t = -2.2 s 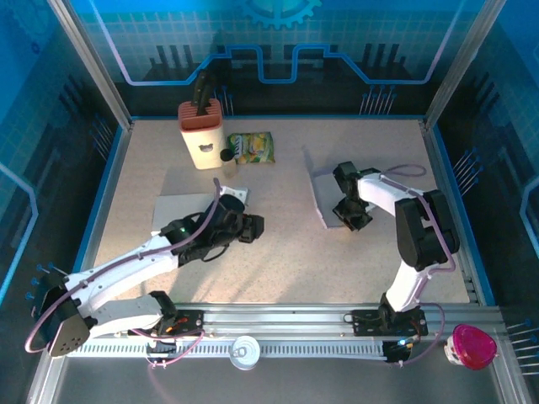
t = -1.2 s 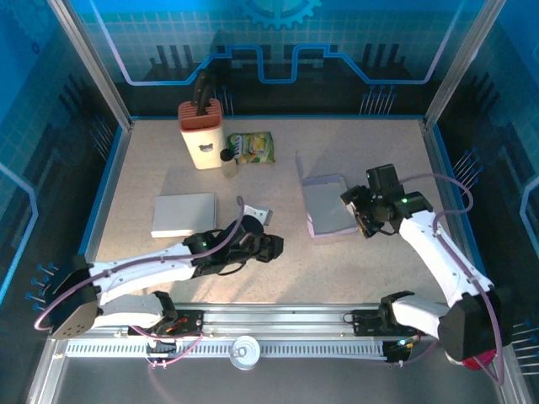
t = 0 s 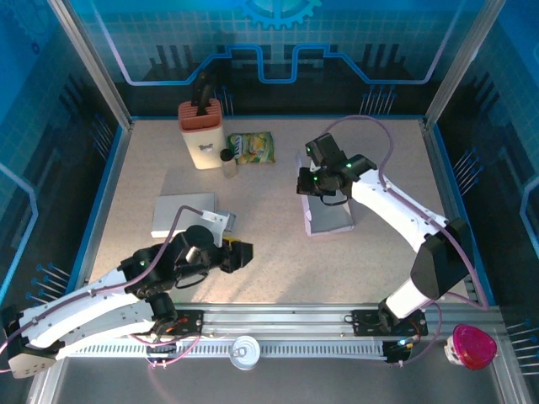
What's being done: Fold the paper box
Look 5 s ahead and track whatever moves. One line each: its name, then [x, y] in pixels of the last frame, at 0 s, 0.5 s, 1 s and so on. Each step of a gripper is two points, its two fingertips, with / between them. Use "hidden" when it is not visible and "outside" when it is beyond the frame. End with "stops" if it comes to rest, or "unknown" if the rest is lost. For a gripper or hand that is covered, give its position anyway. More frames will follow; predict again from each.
lavender paper box: [324, 202] [324, 207] [324, 212] [323, 215] [323, 215] [323, 215] [323, 215] [323, 215] [320, 213] [316, 211] [314, 210]
robot's left gripper: [241, 243]/[253, 247] [241, 247]/[254, 252] [259, 257]/[271, 261] [278, 251]/[290, 253] [289, 240]/[302, 241] [287, 239]/[300, 240] [292, 240]/[300, 241] [295, 240]/[301, 241] [295, 240]/[300, 240] [290, 239]/[297, 241] [287, 238]/[293, 239]
robot's right gripper: [303, 187]/[303, 187] [329, 193]/[329, 193] [320, 187]/[322, 196] [346, 192]/[354, 208] [333, 230]/[343, 247] [333, 235]/[343, 252] [326, 239]/[333, 254] [318, 236]/[324, 250] [317, 236]/[321, 249] [311, 241]/[313, 250] [304, 244]/[306, 255]

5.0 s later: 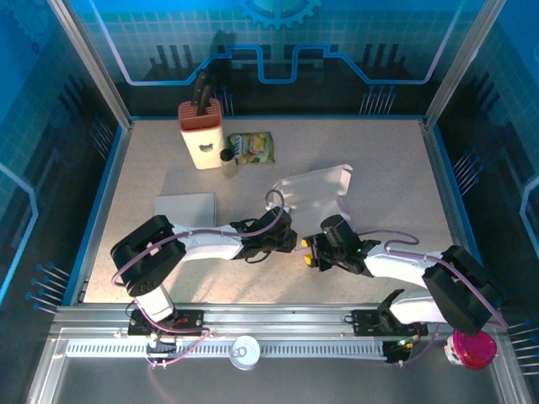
lavender paper box: [314, 210] [313, 208] [312, 211] [312, 212] [312, 213] [311, 212] [311, 210] [310, 209] [307, 210] [304, 211] [301, 215]
robot's left gripper: [287, 238]/[293, 239] [287, 239]/[292, 240] [280, 239]/[286, 239] [261, 228]/[270, 229] [251, 198]/[268, 200] [262, 197]/[274, 200] [270, 197]/[272, 197] [272, 195]/[272, 195] [275, 184]/[275, 184] [274, 190]/[275, 190] [274, 203]/[274, 203]
robot's right gripper: [304, 244]/[306, 255] [299, 241]/[301, 251] [303, 234]/[307, 253] [344, 211]/[357, 222] [343, 178]/[359, 180] [339, 180]/[351, 179] [341, 180]/[346, 179] [341, 179]/[341, 179] [341, 181]/[341, 181] [338, 192]/[338, 192] [336, 207]/[336, 207]

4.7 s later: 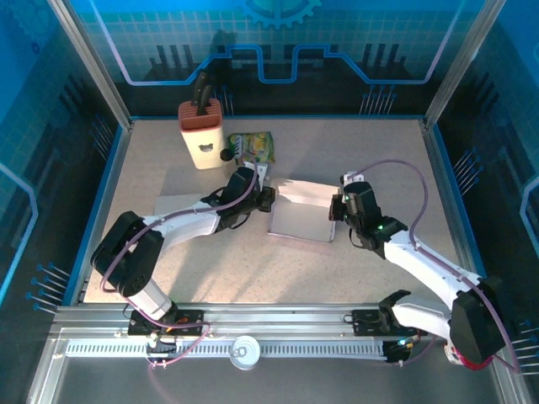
lavender paper box: [303, 211] [300, 217] [296, 222] [296, 222] [296, 221] [298, 220] [299, 219] [301, 219] [300, 223] [301, 227] [301, 228]
robot's left gripper: [273, 193]/[273, 193] [277, 212]/[277, 213] [255, 199]/[268, 203] [259, 200]/[270, 206] [263, 199]/[266, 200] [266, 198]/[266, 198] [267, 203]/[268, 203] [269, 200]/[269, 200] [270, 211]/[270, 211] [269, 215]/[270, 215] [268, 215]/[268, 215]
robot's right gripper: [337, 197]/[337, 197] [334, 210]/[334, 210] [334, 213]/[334, 213] [333, 211]/[333, 211] [334, 211]/[334, 211] [332, 207]/[332, 207] [334, 212]/[334, 212] [334, 206]/[334, 206] [330, 217]/[336, 217] [316, 239]/[339, 240] [313, 242]/[334, 247]

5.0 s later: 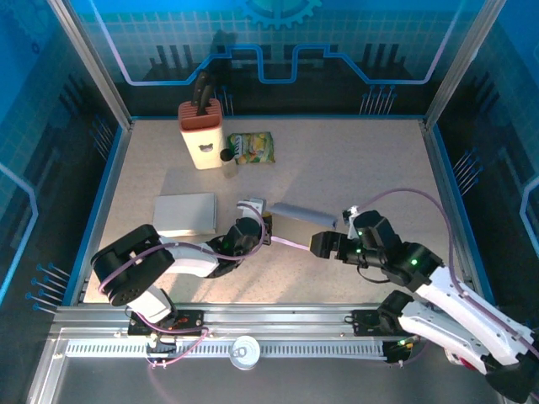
robot's left gripper: [268, 215]/[268, 215] [267, 217]/[268, 217] [268, 220]/[269, 220] [262, 231]/[269, 233] [249, 237]/[264, 240] [237, 218]/[257, 217] [257, 224]/[272, 223] [266, 222]/[276, 221] [268, 224]/[276, 224] [270, 225]/[273, 225] [272, 229]/[274, 229]
robot's right gripper: [312, 243]/[334, 247] [339, 210]/[354, 225] [327, 222]/[338, 236] [324, 231]/[333, 240] [325, 237]/[335, 245] [326, 238]/[339, 247] [326, 242]/[339, 248] [326, 241]/[335, 245] [326, 240]/[331, 242] [324, 239]/[333, 243] [321, 232]/[340, 242]

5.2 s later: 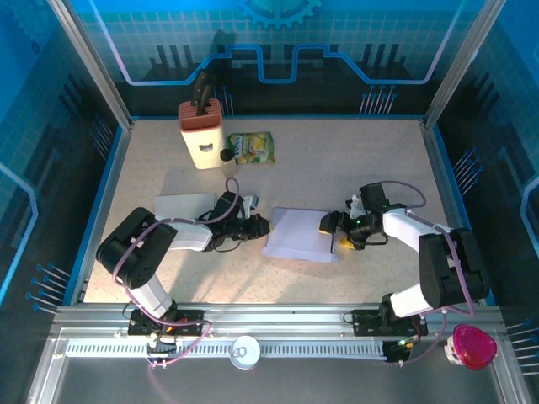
lavender paper box: [301, 234] [302, 230] [299, 223] [303, 223] [308, 223] [311, 228] [308, 228] [305, 226] [303, 226] [302, 228] [301, 231]
robot's left gripper: [270, 229]/[271, 228] [269, 227]/[271, 227] [263, 217]/[273, 217] [279, 231]/[288, 250] [278, 218]/[285, 242] [283, 222]/[287, 238] [286, 228]/[288, 238] [283, 230]/[286, 239] [282, 233]/[286, 241] stops
robot's right gripper: [321, 230]/[340, 241] [314, 222]/[324, 231] [314, 213]/[318, 221] [322, 211]/[324, 220] [325, 215]/[326, 224] [324, 221]/[325, 230] [325, 217]/[326, 230] [357, 201]/[358, 219] [334, 228]/[342, 242] [324, 219]/[333, 233] [322, 220]/[327, 227]

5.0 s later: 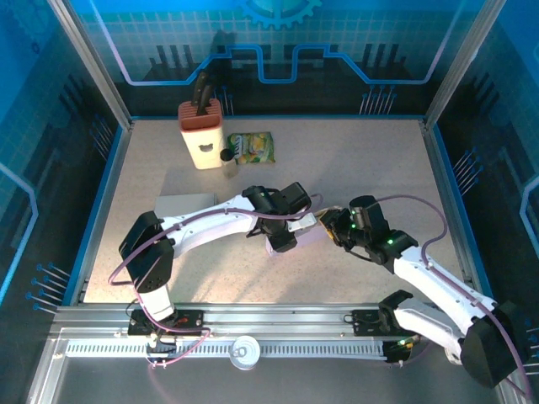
lavender paper box: [301, 231] [301, 231] [293, 235] [291, 241] stops
robot's left gripper: [281, 232]/[287, 245] [283, 230]/[288, 241] [276, 235]/[278, 243] [271, 240]/[273, 249] stops
robot's right gripper: [322, 220]/[327, 227] [323, 221]/[326, 227] [335, 193]/[346, 201] [324, 209]/[334, 211] [318, 216]/[328, 218] [321, 220]/[328, 221] [323, 225]/[329, 224] [325, 226]/[331, 226] [324, 224]/[333, 223] [324, 224]/[329, 223] [325, 223]/[328, 222]

